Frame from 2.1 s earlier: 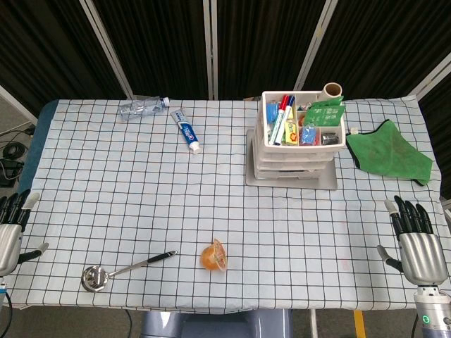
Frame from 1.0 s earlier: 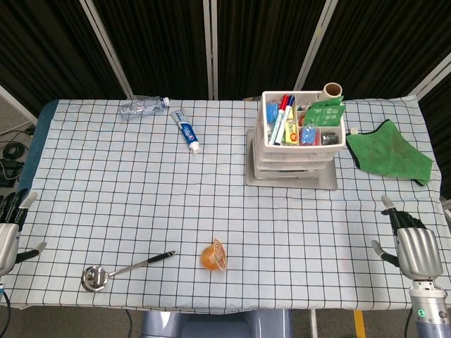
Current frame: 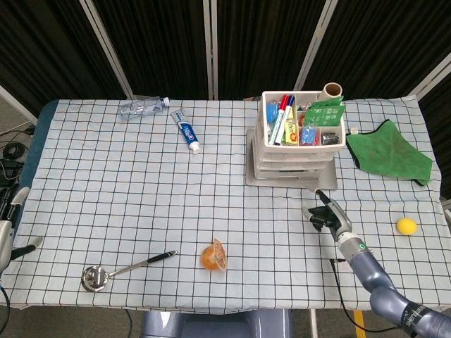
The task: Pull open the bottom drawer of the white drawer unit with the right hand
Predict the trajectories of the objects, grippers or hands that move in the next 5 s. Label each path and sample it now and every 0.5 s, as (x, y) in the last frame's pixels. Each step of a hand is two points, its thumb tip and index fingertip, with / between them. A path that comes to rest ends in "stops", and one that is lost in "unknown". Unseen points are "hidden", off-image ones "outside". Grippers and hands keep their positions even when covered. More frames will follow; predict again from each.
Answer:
left robot hand: (42, 238)/(28, 188) (41, 237)/(26, 187) (40, 237)/(26, 186) (41, 237)/(27, 186) (42, 237)/(29, 186) (44, 237)/(32, 187) (46, 238)/(35, 187) (47, 238)/(37, 188) stops
right robot hand: (304, 208)/(307, 187) (297, 203)/(307, 189) (288, 201)/(291, 185) (284, 197)/(285, 182) (284, 193)/(283, 179) (283, 191)/(281, 177) (282, 190)/(280, 177) (282, 189)/(278, 178) stops

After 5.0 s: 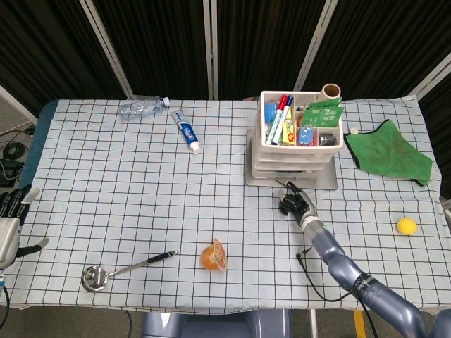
clear plastic drawer: (285, 165) (285, 165) (285, 164) (283, 166) (280, 171) (278, 175) (278, 175) (278, 175) (278, 175) (278, 177) (275, 188)
bunch of metal keys: hidden hidden hidden hidden (288, 175) (286, 179) (286, 179) (286, 179) (286, 179) (285, 181) (281, 193)
right robot hand: (280, 191)/(276, 179) (282, 190)/(278, 177) (280, 187)/(275, 176) (275, 189)/(271, 178) (273, 194)/(267, 184) (270, 203)/(267, 190) (271, 209)/(275, 193) (278, 206)/(285, 187) (288, 197)/(287, 177) (290, 203)/(293, 184) (287, 209)/(287, 198)

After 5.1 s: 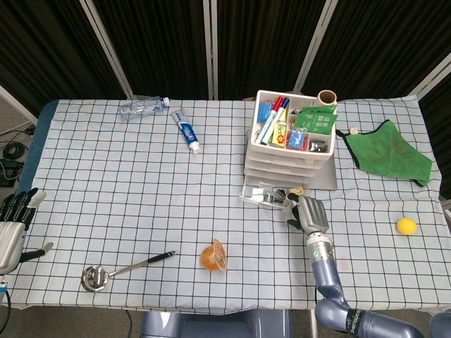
clear plastic drawer: (274, 191) (273, 201) stops
bunch of metal keys: (280, 196) (280, 206) stops
left robot hand: (53, 244)/(46, 192) (54, 244)/(46, 194) (52, 244)/(45, 194) (50, 244)/(41, 192) (48, 243)/(38, 191) (46, 242)/(36, 191) (47, 242)/(37, 191) stops
right robot hand: (286, 210)/(285, 201) (289, 220)/(286, 210) (285, 227)/(288, 202) (281, 222)/(284, 197) (282, 212)/(285, 192) (285, 206)/(287, 192) (283, 207)/(284, 196) (285, 207)/(284, 197) (287, 208)/(285, 197) (286, 206)/(285, 197) (280, 204)/(282, 196)

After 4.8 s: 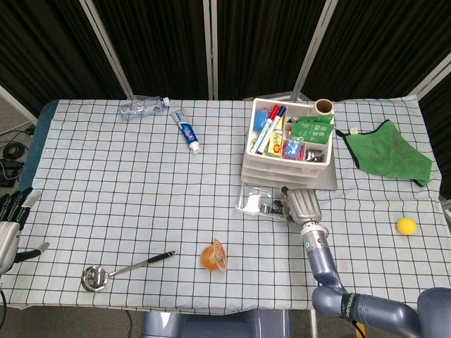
bunch of metal keys: (278, 207) (277, 207) (276, 207) (276, 207) (277, 207) (277, 206) (277, 206) (278, 204) (282, 204) (288, 206) (296, 202)
right robot hand: (283, 204)/(283, 197) (276, 204)/(279, 195) (275, 203)/(278, 194) (275, 203)/(277, 194) (276, 203)/(277, 194) (277, 204)/(277, 196) (278, 204)/(277, 196) (278, 203)/(278, 196) (282, 202)/(281, 196) (287, 203)/(289, 196) (296, 199)/(298, 193)

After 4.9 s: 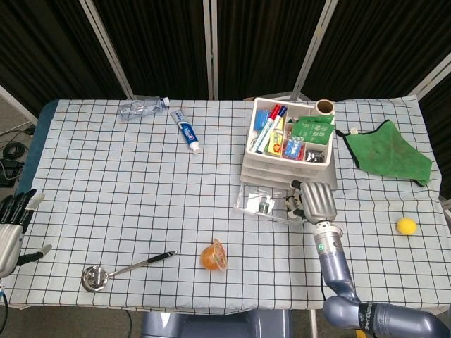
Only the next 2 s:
bunch of metal keys: (292, 204) (315, 196) (358, 212) (365, 226) (360, 227)
right robot hand: (291, 201)/(294, 194) (316, 193)/(316, 187) (359, 208)/(359, 202) (367, 224)/(369, 218) (365, 231)/(369, 225)

